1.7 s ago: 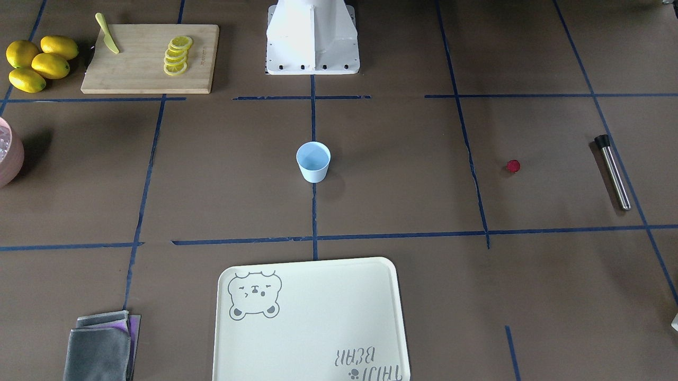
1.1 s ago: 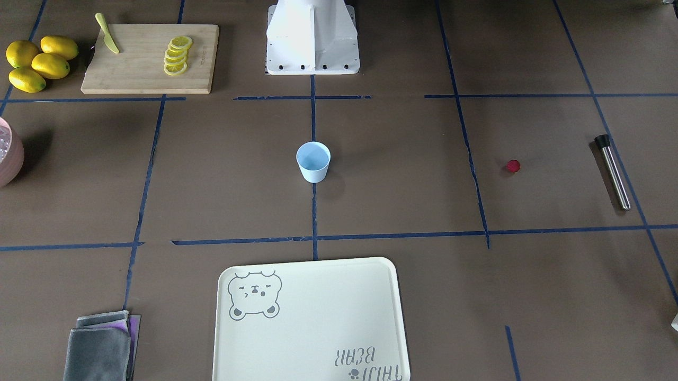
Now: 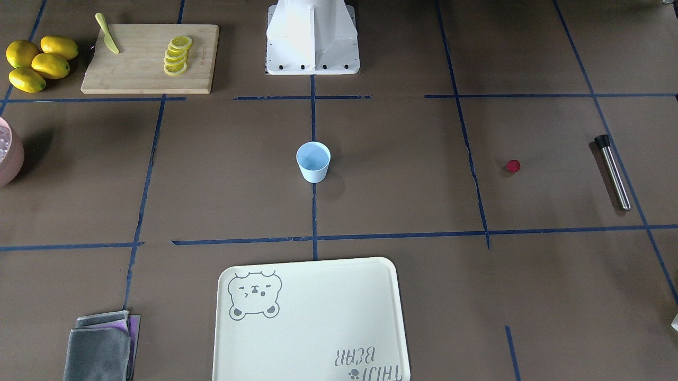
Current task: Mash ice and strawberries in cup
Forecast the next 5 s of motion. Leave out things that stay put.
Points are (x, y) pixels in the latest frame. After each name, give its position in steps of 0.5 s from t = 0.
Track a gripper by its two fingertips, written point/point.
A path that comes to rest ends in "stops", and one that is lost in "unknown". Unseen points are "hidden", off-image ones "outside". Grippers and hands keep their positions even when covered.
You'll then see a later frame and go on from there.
clear ice cube: hidden hidden hidden hidden hidden hidden hidden (166, 137) (216, 140) (287, 145) (306, 151)
robot's right gripper: outside outside outside outside outside outside (10, 140)/outside (126, 139)/(116, 138) (265, 144)/(256, 141) (310, 147)/(300, 145) (312, 148)/(302, 145)

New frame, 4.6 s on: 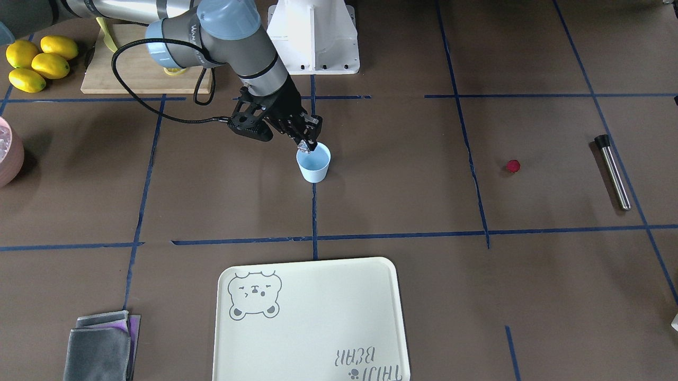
clear ice cube: (304, 146) (307, 153) (310, 160) (313, 167) stops
robot's right gripper: (311, 147)/(302, 144) (314, 148)/(300, 144) (310, 147)/(281, 139) (180, 150)/(147, 142) (33, 139)/outside outside outside outside outside outside outside

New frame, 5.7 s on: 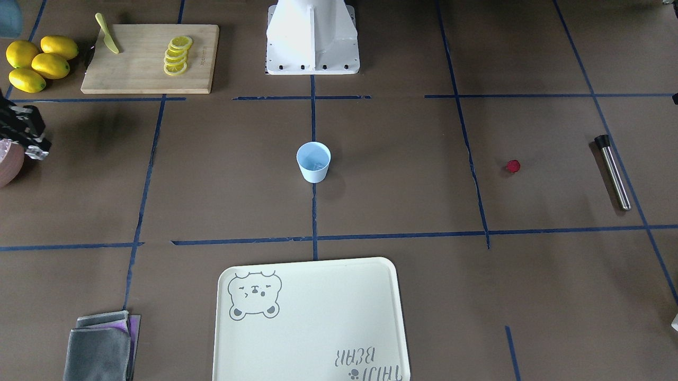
clear ice cube: (36, 151) (163, 143) (265, 139) (306, 145) (315, 164) stops
robot's right gripper: (39, 150)/(28, 151) (176, 141)/(167, 141) (285, 134)/(275, 133) (317, 143)/(307, 141) (327, 143)/(301, 139) (265, 149)/(232, 142) (107, 141)/(69, 138) outside outside outside outside

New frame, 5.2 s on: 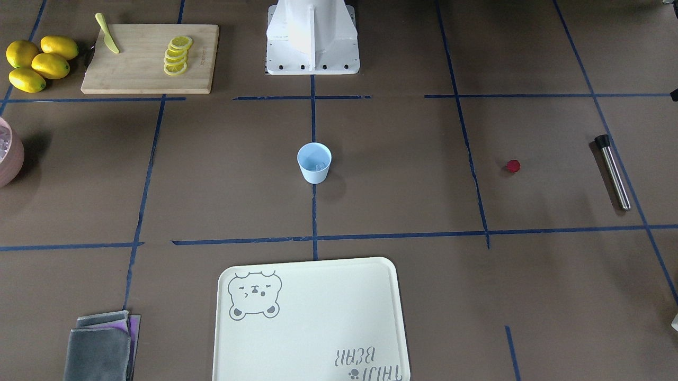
clear ice cube: hidden hidden hidden (25, 141) (183, 136) (257, 141) (306, 147) (314, 154) (315, 162) stops
robot's left gripper: outside/(673, 98) outside/(673, 98) outside/(673, 98) outside/(670, 94) outside/(669, 94) outside/(669, 93) outside/(669, 93) outside/(668, 94) (663, 114)/(631, 107) (577, 143)/(543, 141) (533, 158)/(499, 158)
robot's right gripper: outside outside outside (26, 145)/(16, 143) (185, 136)/(177, 134) (298, 145)/(290, 142) (313, 148)/(304, 144) (319, 150)/(293, 139) (252, 150)/(223, 137) (157, 149)/(125, 140) (144, 151)/(112, 141)

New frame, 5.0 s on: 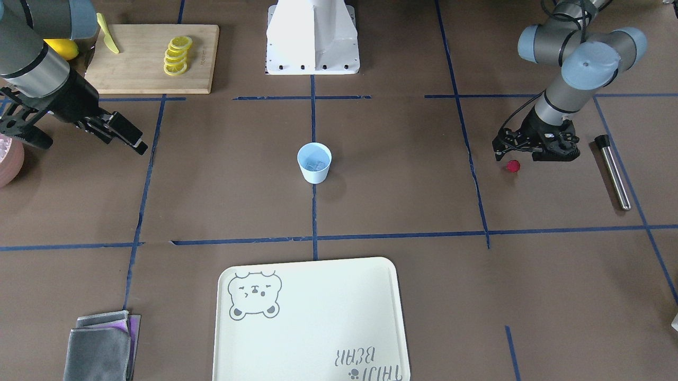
red strawberry: (513, 166) (513, 166) (511, 166) (468, 164) (425, 163) (385, 157) (348, 146) (320, 142) (316, 154) (312, 165) (311, 168)
robot's left gripper: (532, 159)/(498, 159) (529, 164)/(496, 164) (529, 166)/(497, 166) (522, 168)/(500, 168) (477, 176)/(465, 176) (362, 153)/(351, 153) (329, 143)/(317, 141) (321, 147)/(309, 145) (322, 153)/(304, 151) (348, 156)/(313, 151) (443, 162)/(410, 157)
robot's right gripper: (144, 151)/(112, 141) (144, 150)/(112, 141) (144, 150)/(111, 141) (144, 148)/(112, 139) (143, 147)/(111, 138) (138, 147)/(106, 138) (136, 147)/(104, 138) (133, 147)/(101, 137) (133, 147)/(101, 137) (131, 148)/(99, 138) (124, 150)/(93, 139)

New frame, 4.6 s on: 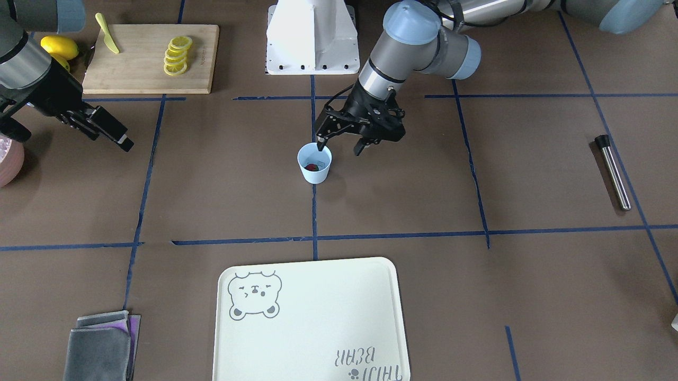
steel muddler with black tip: (613, 173) (613, 173) (613, 173) (613, 173) (613, 173) (613, 173) (613, 173) (613, 173) (611, 173) (594, 172) (484, 143)
robot's left gripper: (362, 157)/(328, 152) (473, 165)/(440, 159) (595, 176)/(560, 171) (636, 183)/(602, 181) (639, 187)/(606, 187) (638, 188)/(606, 188) (637, 187)/(606, 188) (634, 187)/(606, 188) (623, 188)/(606, 188) (603, 190)/(593, 190) (532, 184)/(522, 180)
robot's right gripper: (129, 148)/(97, 138) (121, 151)/(90, 140) (84, 157)/(51, 146) (68, 153)/(34, 144) (67, 153)/(34, 143) (68, 153)/(35, 144) (68, 154)/(35, 144) (68, 153)/(35, 144) (71, 150)/(38, 141) stops

